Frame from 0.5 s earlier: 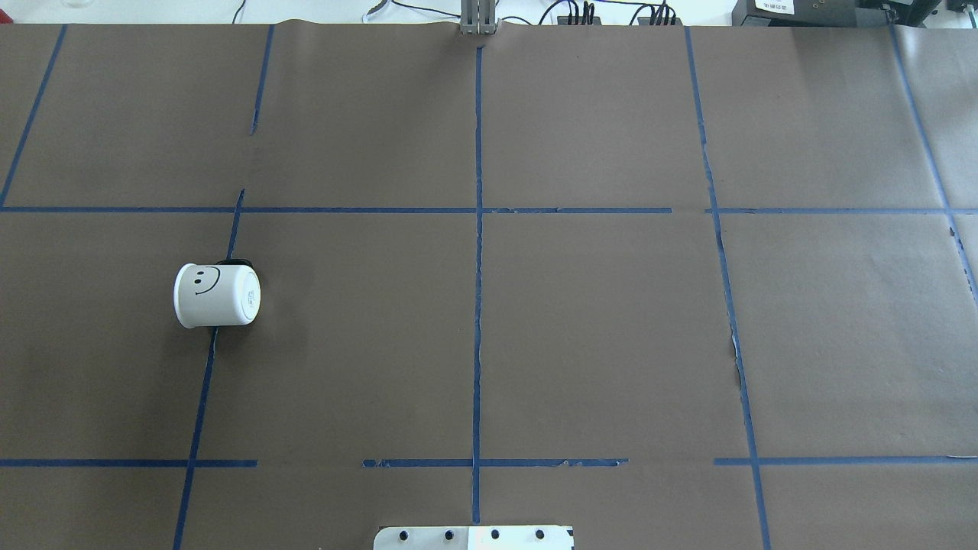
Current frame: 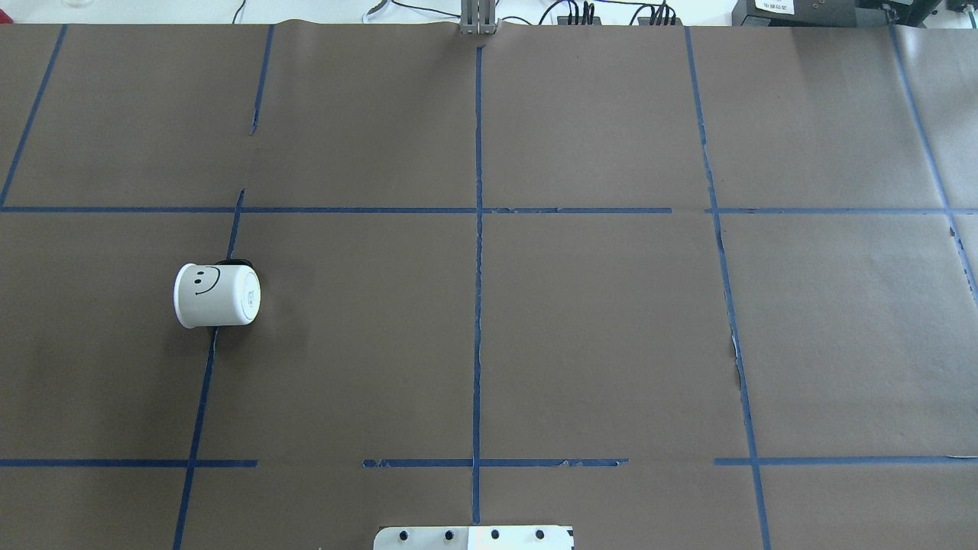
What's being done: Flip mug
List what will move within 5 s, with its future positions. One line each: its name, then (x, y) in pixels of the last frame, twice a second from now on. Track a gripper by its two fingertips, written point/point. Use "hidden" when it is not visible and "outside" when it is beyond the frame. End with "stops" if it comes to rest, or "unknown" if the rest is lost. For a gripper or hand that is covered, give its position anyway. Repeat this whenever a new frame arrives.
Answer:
white smiley mug: (217, 295) (217, 295) (217, 295) (217, 295) (217, 295) (217, 295) (228, 289) (261, 270) (321, 244) (374, 240) (415, 251)
black robot gripper: outside outside (58, 209)/(34, 212) (87, 226)/(62, 235) (161, 256)/(137, 277) (196, 264)/(174, 285) (218, 270)/(199, 284) (254, 255)/(241, 264) (320, 227)/(309, 234) (381, 220)/(371, 228) (431, 231)/(422, 237)

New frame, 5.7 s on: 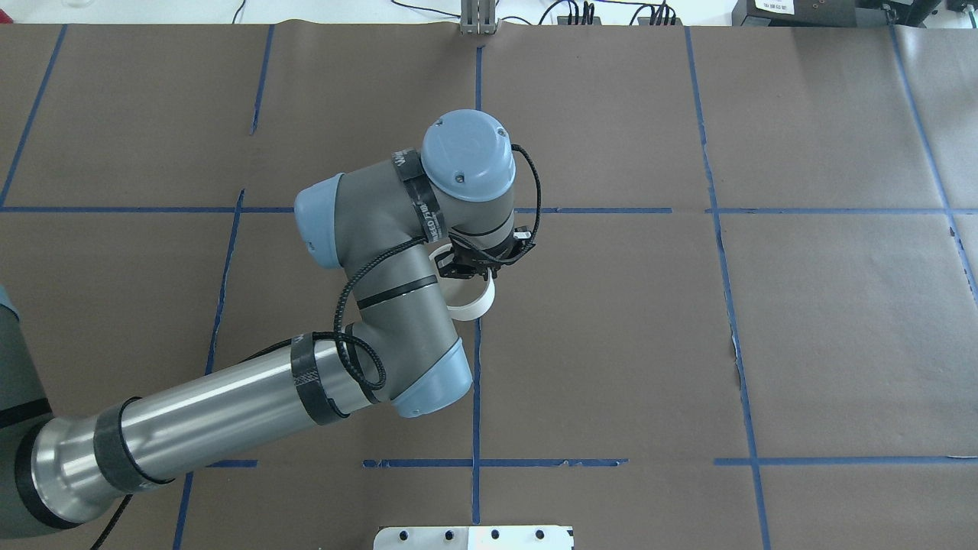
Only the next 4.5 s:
white smiley mug: (463, 284) (468, 290) (475, 301) stops
black robot gripper: (484, 266)/(475, 272) (490, 269)/(478, 276) (485, 254)/(463, 268) (368, 199)/(343, 213) outside outside outside outside outside outside

